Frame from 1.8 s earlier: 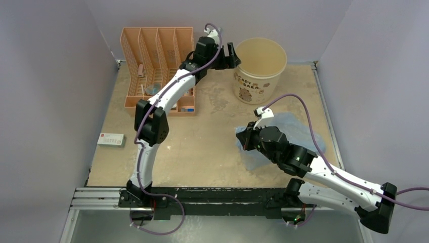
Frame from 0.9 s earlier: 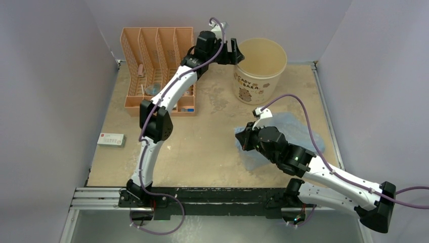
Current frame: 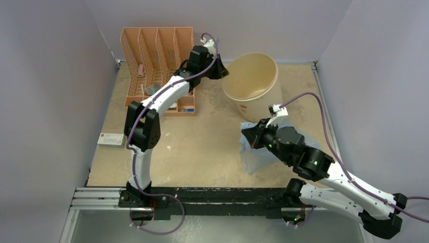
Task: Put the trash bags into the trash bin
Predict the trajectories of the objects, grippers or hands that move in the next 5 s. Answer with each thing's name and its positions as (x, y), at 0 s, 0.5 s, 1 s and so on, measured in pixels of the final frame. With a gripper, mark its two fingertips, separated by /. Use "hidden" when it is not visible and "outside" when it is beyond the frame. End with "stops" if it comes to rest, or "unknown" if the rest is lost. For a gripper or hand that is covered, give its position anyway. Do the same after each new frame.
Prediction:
beige trash bin: (253, 86) (235, 103) (217, 118) (210, 123) (203, 122) (200, 125) (202, 121) stops
blue plastic trash bag: (276, 145) (272, 148) (267, 147) (267, 146) (267, 144) (263, 144) (256, 146) (253, 158) (248, 171) (247, 164) (247, 156)
robot's left gripper: (227, 73)/(228, 73) (209, 87)/(210, 87) (188, 104)/(189, 104) (182, 109)/(183, 109) (172, 110)/(173, 110) (170, 114)/(171, 114) (164, 111)/(180, 109) (167, 130)/(183, 135) (189, 145)/(195, 159) (200, 151)/(205, 167) (214, 162)/(219, 182)
robot's right gripper: (243, 129)/(243, 129) (248, 129)/(248, 129) (236, 131)/(236, 131) (236, 129)/(236, 129) (238, 126)/(238, 126) (241, 124)/(241, 124) (235, 130)/(235, 130) (231, 146)/(231, 146) (238, 158)/(238, 158) (233, 132)/(233, 132) (236, 127)/(236, 127)

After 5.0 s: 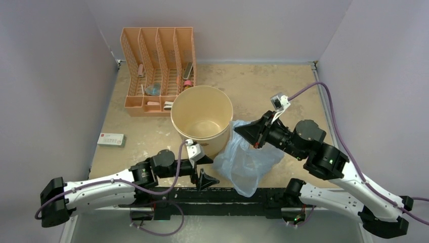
blue plastic trash bag: (247, 156) (247, 157) (248, 157) (257, 152) (255, 156) (253, 158) (252, 158) (255, 156) (264, 147) (268, 129) (259, 115)
robot's left gripper: (214, 161)/(219, 180) (220, 165)/(225, 188) (223, 167)/(227, 174) (232, 170)/(232, 171) (215, 164)/(223, 183) (207, 165)/(217, 184) (213, 166)/(221, 186) (226, 171)/(227, 176) (242, 161)/(242, 162) (265, 113)/(265, 114) (258, 90)/(258, 91)
robot's right gripper: (236, 127)/(236, 127) (237, 127)/(237, 127) (237, 127)/(237, 127) (246, 120)/(246, 120) (252, 118)/(252, 118) (249, 119)/(249, 119) (247, 120)/(247, 120) (247, 121)/(247, 121) (250, 119)/(250, 119) (262, 107)/(262, 107) (268, 110)/(268, 110)

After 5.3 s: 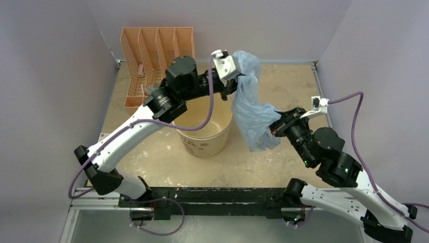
blue plastic trash bag: (254, 107) (235, 109) (234, 122) (228, 119) (228, 117) (227, 115) (221, 116) (219, 116) (218, 113) (208, 104) (200, 105)
robot's left gripper: (251, 78)/(251, 79) (226, 79)/(227, 81) (210, 93)/(210, 94) (203, 105)/(204, 105) (203, 112)/(203, 113) (189, 104)/(198, 113) (183, 117)/(191, 138) (187, 111)/(195, 134) (200, 112)/(200, 113) (187, 106)/(188, 107) (174, 113)/(186, 123)
robot's right gripper: (263, 109)/(263, 109) (253, 105)/(253, 105) (254, 101)/(254, 101) (246, 95)/(246, 95) (247, 91)/(247, 91) (245, 84)/(245, 84) (235, 85)/(235, 85) (229, 86)/(229, 86) (222, 88)/(222, 88) (210, 79)/(210, 79) (197, 76)/(197, 76)

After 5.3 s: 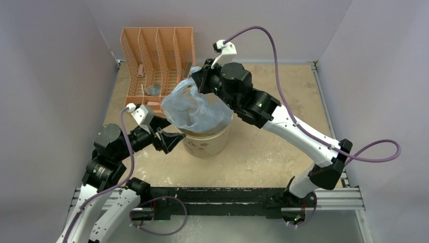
blue plastic trash bag: (195, 106) (196, 107) (200, 112) (200, 118) (199, 117) (200, 112) (202, 114) (204, 116) stops
robot's left gripper: (174, 120)/(185, 133) (186, 126)/(193, 136) (189, 113)/(194, 117) (186, 122)/(195, 133) (176, 122)/(187, 136) (187, 117)/(195, 131) (209, 120)/(214, 130) (206, 115)/(207, 116) (205, 121)/(211, 127) (195, 116)/(207, 131) (180, 100)/(199, 113)
robot's right gripper: (194, 73)/(194, 73) (186, 71)/(186, 71) (195, 95)/(195, 95) (200, 105)/(200, 105) (194, 97)/(194, 97) (187, 82)/(187, 82) (191, 80)/(191, 80) (200, 88)/(200, 88) (204, 101)/(204, 101) (207, 97)/(207, 97) (206, 98)/(206, 98)

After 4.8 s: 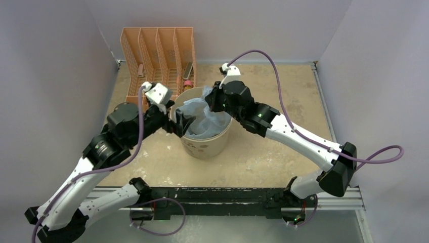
beige trash bin: (202, 122) (202, 122) (202, 122) (203, 122) (204, 123) (216, 130) (223, 132) stops
blue plastic trash bag: (204, 117) (204, 119) (205, 119) (203, 124) (202, 131) (214, 138) (222, 137) stops
robot's left gripper: (176, 102)/(196, 116) (185, 106)/(189, 109) (197, 117)/(199, 119) (180, 109)/(191, 117) (169, 112)/(185, 119) (185, 121)/(196, 129) (191, 133)/(198, 140) (194, 137)/(199, 142) (187, 125)/(196, 138) (207, 119)/(210, 131) (219, 127)/(220, 137)
robot's right gripper: (207, 97)/(207, 97) (204, 99)/(204, 99) (199, 100)/(199, 100) (198, 111)/(198, 111) (207, 125)/(207, 125) (220, 128)/(220, 128) (221, 113)/(221, 113) (217, 110)/(217, 110) (216, 115)/(216, 115) (216, 121)/(216, 121) (215, 121)/(216, 121)

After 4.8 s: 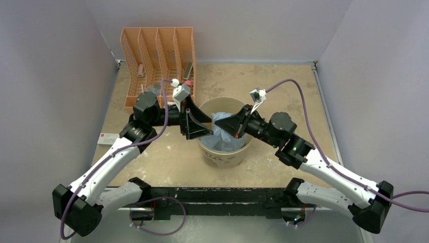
blue plastic trash bag: (224, 134) (224, 134) (224, 134) (224, 134) (223, 134) (223, 134) (224, 130) (224, 129) (223, 130) (218, 128) (214, 128)
robot's left gripper: (212, 120)/(213, 131) (220, 130)/(220, 131) (217, 140)/(217, 141) (214, 138)/(215, 145) (218, 133)/(219, 138) (213, 123)/(213, 123) (192, 106)/(193, 107) (183, 122)/(184, 122) (189, 135)/(190, 136) (191, 139)/(191, 139) (180, 136)/(181, 136)
robot's right gripper: (216, 121)/(216, 121) (217, 120)/(218, 120) (216, 121)/(218, 120) (211, 124)/(211, 124) (212, 124)/(212, 124) (228, 113)/(228, 113) (263, 102)/(263, 102) (272, 114)/(272, 114) (260, 122)/(260, 122) (248, 121)/(249, 121) (249, 115)/(258, 117)

